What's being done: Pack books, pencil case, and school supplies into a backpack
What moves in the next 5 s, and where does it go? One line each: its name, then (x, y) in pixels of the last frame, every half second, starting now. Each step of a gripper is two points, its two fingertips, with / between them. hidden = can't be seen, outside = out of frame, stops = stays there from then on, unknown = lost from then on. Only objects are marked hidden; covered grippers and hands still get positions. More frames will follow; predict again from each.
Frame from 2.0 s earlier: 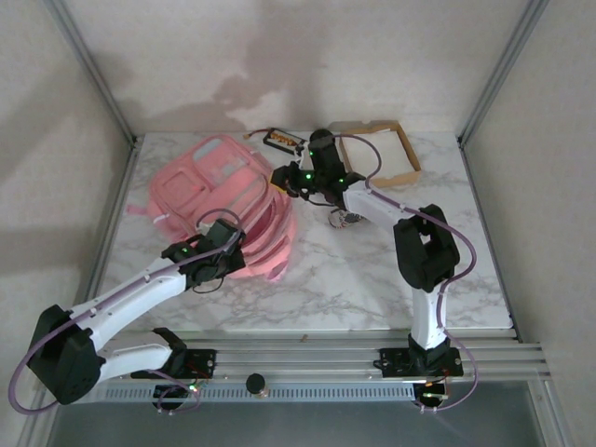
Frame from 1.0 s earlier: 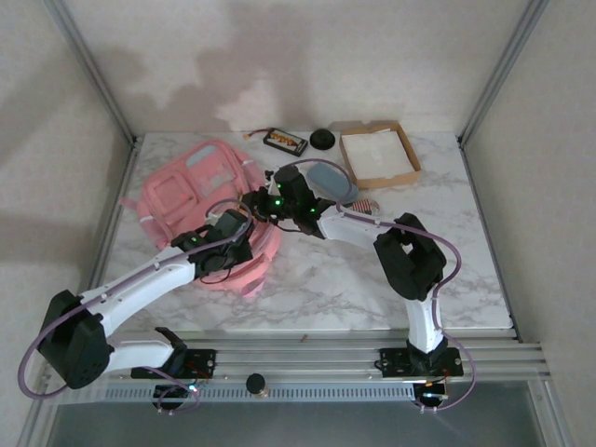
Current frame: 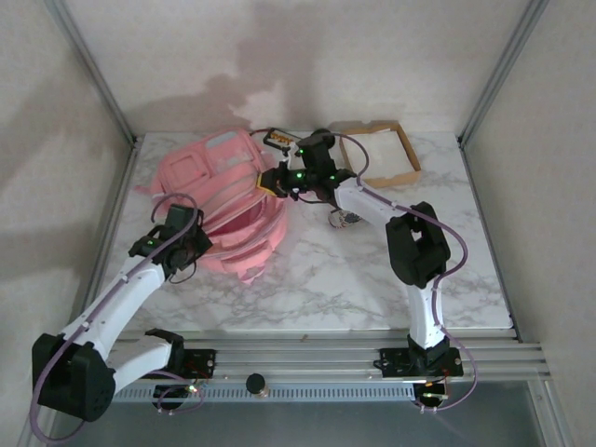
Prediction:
robot's left gripper: (202, 240)/(202, 240) (196, 224)/(196, 224) (193, 229)/(193, 229) (194, 229)/(194, 229) (195, 228)/(195, 228) (196, 227)/(196, 227) (195, 232)/(195, 232) (196, 235)/(196, 235) (195, 226)/(195, 226) (191, 223)/(191, 223) (164, 226)/(175, 218)
robot's right gripper: (258, 181)/(259, 181) (262, 183)/(263, 183) (258, 198)/(270, 211) (230, 219)/(244, 238) (228, 203)/(235, 215) (225, 201)/(233, 212) (227, 214)/(227, 214) (234, 212)/(234, 213) (243, 207)/(244, 208) (242, 206)/(242, 207) (234, 203)/(235, 203)

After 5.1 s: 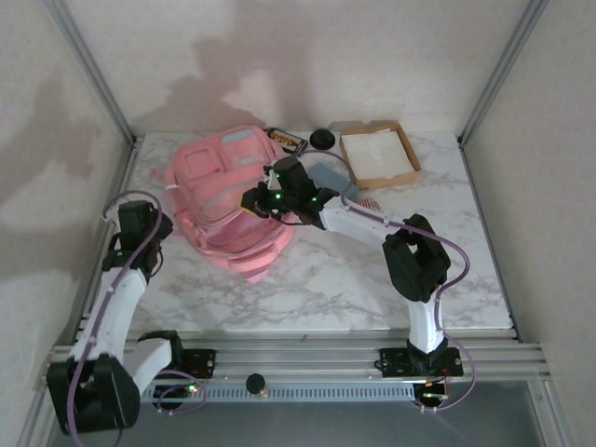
pink backpack: (231, 198) (234, 197) (237, 195) (240, 195) (243, 195) stops
robot's left gripper: (148, 225)/(162, 213) (201, 227)/(223, 223) (219, 209)/(242, 212) (229, 203)/(229, 203) (230, 205)/(230, 205) (232, 215)/(232, 215) stops
robot's right gripper: (239, 201)/(240, 201) (246, 195)/(247, 196) (247, 192)/(248, 192) (248, 177)/(261, 180) (317, 152)/(344, 150) (324, 177)/(350, 168) (325, 178)/(350, 167) (320, 179)/(347, 168) (317, 176)/(343, 167) (311, 183)/(335, 174) (315, 181)/(334, 175)

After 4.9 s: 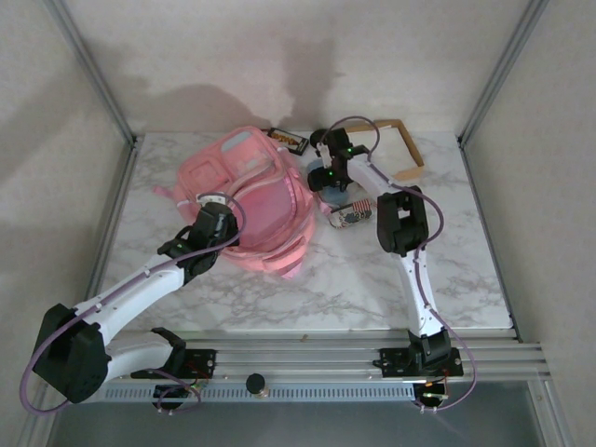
blue pencil case: (328, 183) (337, 170) (313, 189) (284, 203) (279, 206) hidden hidden hidden hidden hidden (269, 211)
robot's left gripper: (232, 218)/(232, 218) (232, 220)/(233, 220) (248, 220)/(248, 220) (256, 221)/(257, 220) (258, 221)/(259, 221) (262, 222)/(263, 222) (254, 223)/(272, 219) (215, 228)/(228, 216) (222, 230)/(232, 218) (226, 232)/(233, 222) (232, 228)/(236, 221)
robot's right gripper: (314, 182)/(334, 176) (324, 169)/(344, 165) (293, 196)/(312, 194) (260, 189)/(287, 190) (280, 218)/(294, 221) (253, 213)/(266, 217) (289, 222)/(310, 226) (244, 242)/(265, 244) (267, 227)/(288, 234) (274, 222)/(274, 222) (271, 211)/(271, 211)

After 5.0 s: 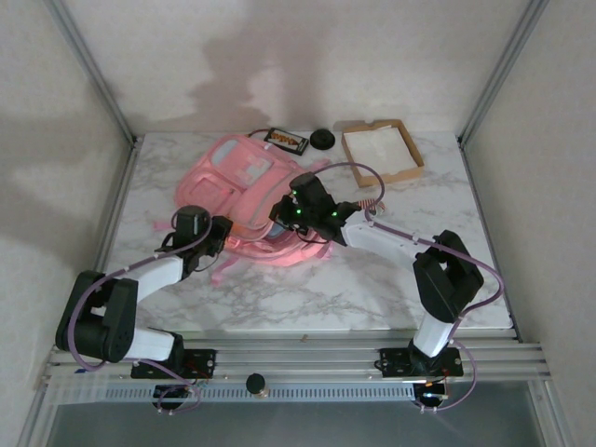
robot's left gripper: (232, 228)/(236, 221) (238, 220)/(238, 220) (240, 219)/(240, 219) (241, 218)/(241, 218) (241, 218)/(241, 218) (241, 218)/(241, 218) (241, 218)/(241, 218) (227, 215)/(227, 215) (210, 213)/(214, 203) (242, 245)/(243, 231) (263, 236)/(264, 229)
robot's right gripper: (270, 211)/(270, 211) (272, 208)/(280, 212) (269, 226)/(295, 233) (248, 243)/(260, 245) (253, 239)/(262, 241) (253, 243)/(260, 244) (260, 242)/(261, 242) (274, 238)/(274, 238) (273, 236)/(273, 236) (268, 239)/(268, 239) (267, 240)/(267, 240)

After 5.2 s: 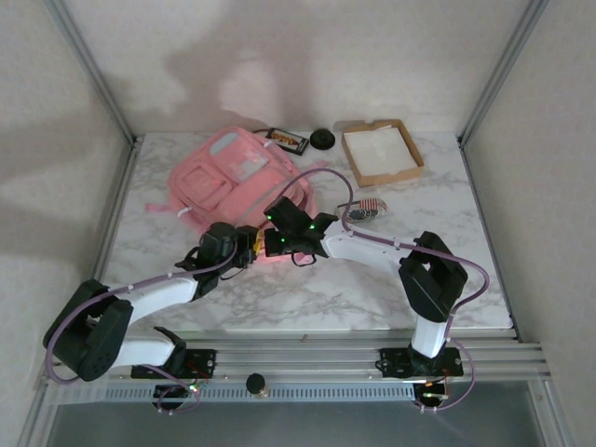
pink backpack: (242, 195) (241, 195) (234, 196) (226, 197) (225, 197) (223, 197) (220, 198) (218, 198) stops
robot's left gripper: (264, 238)/(264, 230) (262, 234)/(262, 234) (230, 232)/(230, 232) (219, 231)/(219, 231) (218, 231)/(218, 231) (216, 229)/(216, 229) (199, 232)/(199, 232) (199, 232)/(199, 231) (196, 234)/(200, 227) (221, 238)/(222, 226) (225, 231)/(225, 225)
robot's right gripper: (268, 241)/(268, 241) (276, 239)/(276, 239) (301, 207)/(301, 207) (258, 224)/(270, 214) (256, 233)/(266, 223) (256, 231)/(265, 223) (245, 214)/(268, 213) (239, 207)/(266, 212) (230, 200)/(255, 205) (222, 191)/(245, 196) (222, 193)/(245, 197)

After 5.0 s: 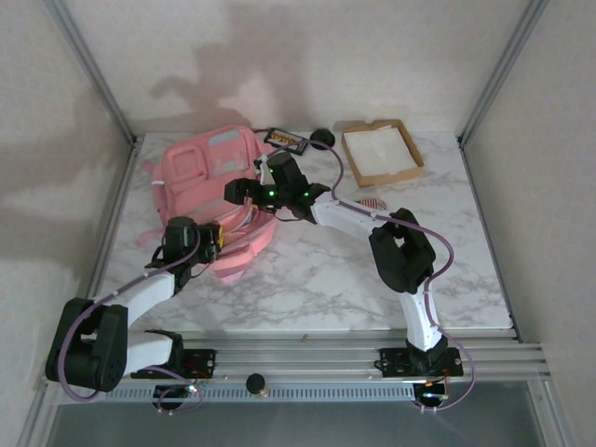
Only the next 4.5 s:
robot's left gripper: (225, 230)/(225, 225) (225, 225)/(225, 225) (224, 219)/(224, 219) (220, 216)/(220, 216) (218, 215)/(218, 215) (218, 214)/(218, 214) stops
robot's right gripper: (222, 193)/(245, 197) (231, 215)/(252, 209) (239, 226)/(249, 216) (234, 232)/(241, 223) (233, 226)/(237, 223) (237, 222)/(240, 219) (224, 230)/(233, 223) (221, 227)/(231, 220) stops

